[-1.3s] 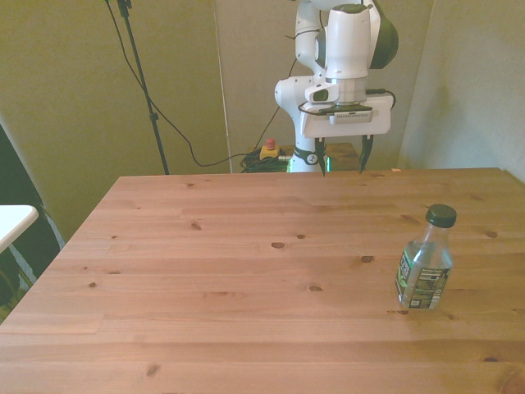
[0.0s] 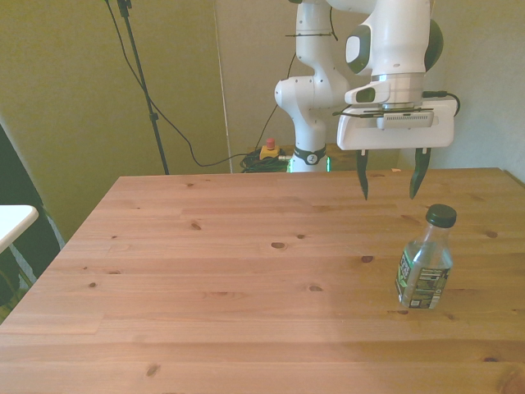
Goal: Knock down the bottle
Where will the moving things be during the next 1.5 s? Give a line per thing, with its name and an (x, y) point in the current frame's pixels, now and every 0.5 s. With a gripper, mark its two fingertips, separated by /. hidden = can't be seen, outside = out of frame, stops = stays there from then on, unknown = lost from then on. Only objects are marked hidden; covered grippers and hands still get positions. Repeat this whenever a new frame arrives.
gripper: (367, 194)/(409, 193) (383, 203)/(416, 203) (397, 213)/(413, 214) (428, 222)/(428, 222)

